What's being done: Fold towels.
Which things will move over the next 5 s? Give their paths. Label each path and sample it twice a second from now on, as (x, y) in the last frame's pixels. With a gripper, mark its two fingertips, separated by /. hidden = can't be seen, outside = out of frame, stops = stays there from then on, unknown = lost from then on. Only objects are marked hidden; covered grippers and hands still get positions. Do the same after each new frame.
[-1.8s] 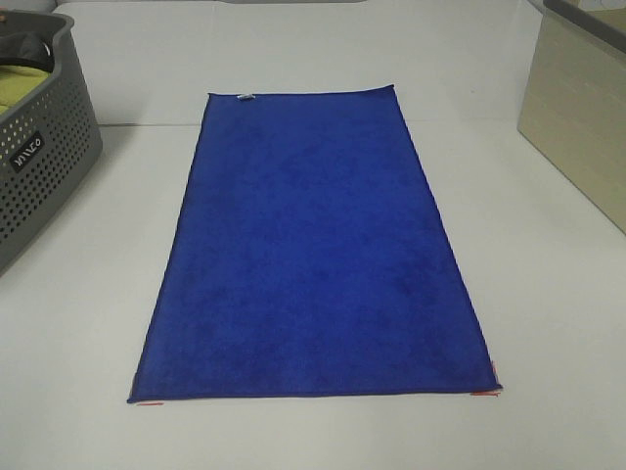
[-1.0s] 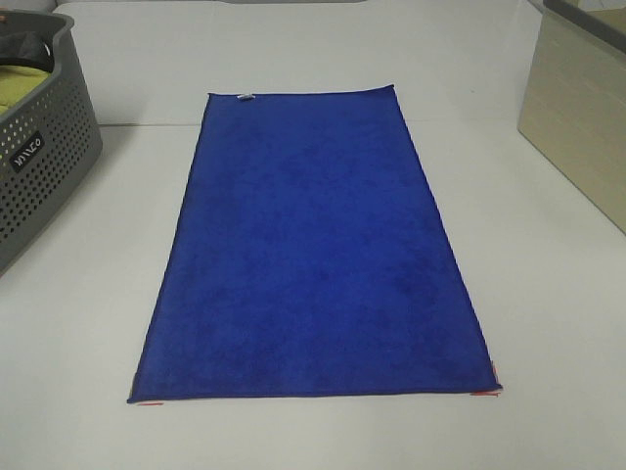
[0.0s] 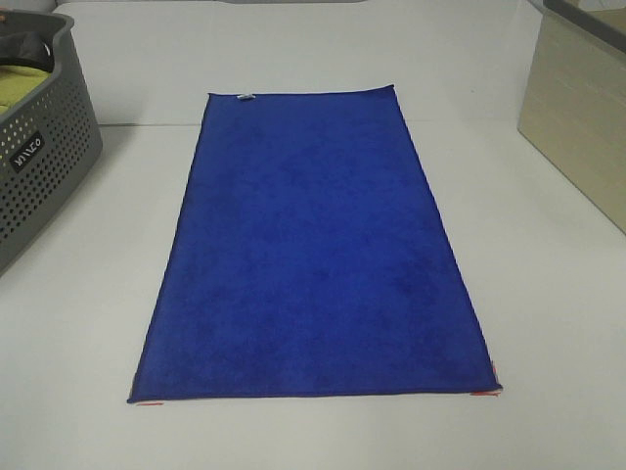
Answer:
left gripper: outside outside outside outside outside outside outside (155, 325)/(119, 354) (163, 329)/(130, 357) (178, 335)/(148, 359) (216, 337)/(182, 356)
right gripper: outside outside outside outside outside outside outside (466, 289)/(536, 324) (444, 297)/(514, 332) (414, 310)/(483, 343) (422, 312)/(477, 340)

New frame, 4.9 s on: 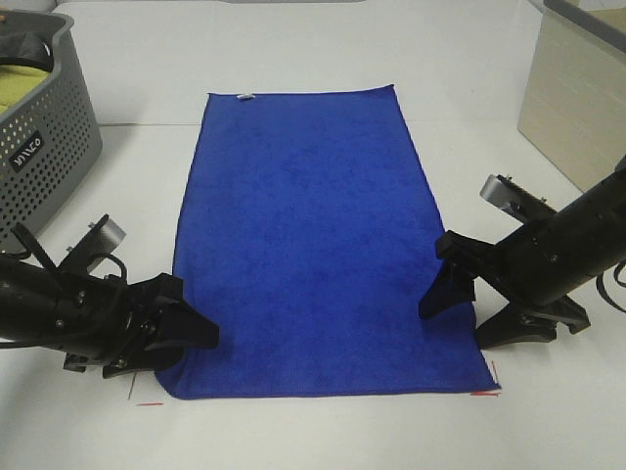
blue towel: (313, 258) (313, 258) (312, 257) (311, 256) (309, 255) (309, 284) (309, 313) (311, 260) (309, 218) (303, 186) (299, 185)
left gripper: (217, 336)/(182, 355) (206, 343)/(182, 358) (201, 348)/(185, 358) (197, 350)/(188, 358) (197, 349)/(188, 356) (164, 401)/(156, 410) (132, 454)/(125, 464) (163, 339)/(156, 348) (178, 204)/(172, 212) (187, 131)/(181, 138) (197, 119)/(183, 127)
right gripper: (422, 311)/(477, 340) (425, 314)/(476, 338) (425, 315)/(470, 336) (427, 321)/(462, 336) (432, 339)/(448, 343) (463, 378)/(480, 383) (493, 417)/(513, 424) (479, 310)/(496, 316) (439, 179)/(450, 182) (408, 113)/(418, 115) (392, 110)/(407, 114)

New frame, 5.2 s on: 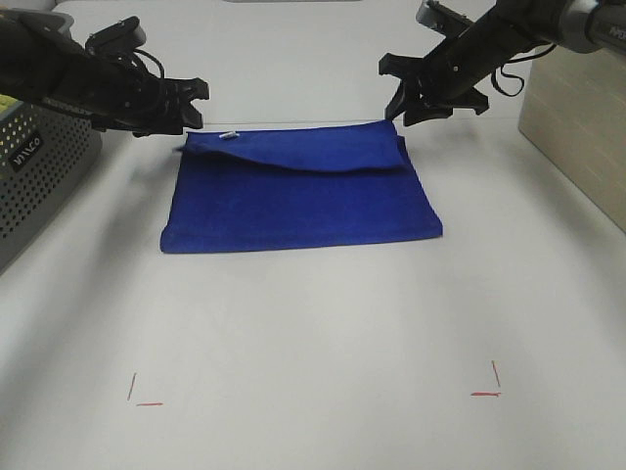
blue towel: (298, 190) (298, 190) (298, 190) (298, 190) (298, 190) (300, 190) (300, 215) (300, 239) (295, 209) (290, 181) (290, 186)
left gripper: (202, 122)/(182, 131) (223, 135)/(180, 145) (201, 185)/(153, 202) (188, 218)/(137, 236) (209, 210)/(159, 228) (212, 223)/(181, 225) (194, 255)/(174, 256) (176, 282)/(165, 282) (182, 215)/(173, 217) (188, 155)/(179, 158) (195, 169)/(165, 176)
right gripper: (387, 117)/(405, 122) (381, 120)/(437, 137) (389, 155)/(448, 174) (390, 201)/(450, 225) (386, 198)/(443, 217) (398, 211)/(428, 212) (419, 242)/(441, 241) (438, 269)/(454, 267) (423, 211)/(436, 210) (407, 157)/(420, 158) (397, 160)/(427, 169)

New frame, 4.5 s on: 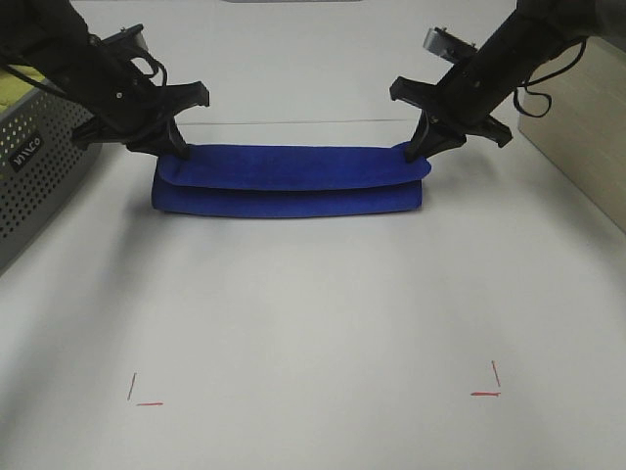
blue towel: (290, 181) (290, 186) (290, 191) (291, 193) (275, 190) (256, 179) (270, 173) (301, 182) (307, 181) stops
left gripper: (188, 154)/(180, 157) (195, 168)/(166, 175) (202, 181)/(151, 193) (207, 188)/(155, 199) (188, 182)/(159, 187) (179, 139)/(168, 140) (242, 114)/(227, 116) (322, 133)/(292, 140) (296, 74)/(257, 96) (266, 34)/(224, 63) (257, 35)/(216, 64)
right gripper: (408, 157)/(420, 158) (398, 160)/(427, 169) (388, 163)/(434, 180) (384, 164)/(437, 184) (384, 166)/(437, 185) (384, 168)/(437, 187) (384, 169)/(438, 188) (379, 159)/(431, 182) (351, 110)/(396, 146) (301, 108)/(334, 155) (304, 128)/(331, 175)

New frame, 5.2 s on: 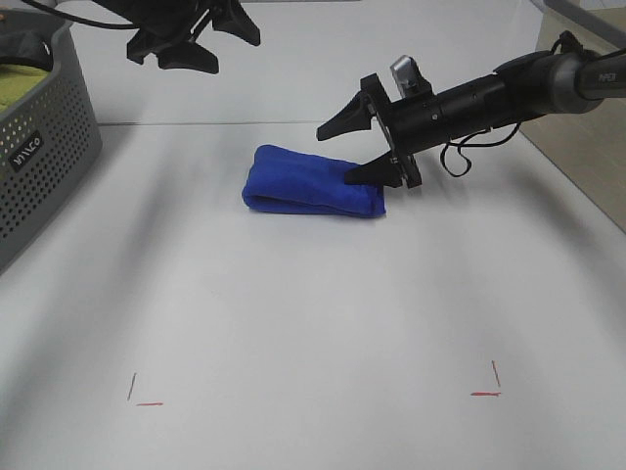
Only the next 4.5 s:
right gripper: (319, 134)/(345, 178) (375, 86)/(423, 119) (431, 39)/(500, 61) (548, 152)/(616, 166) outside outside outside outside outside outside

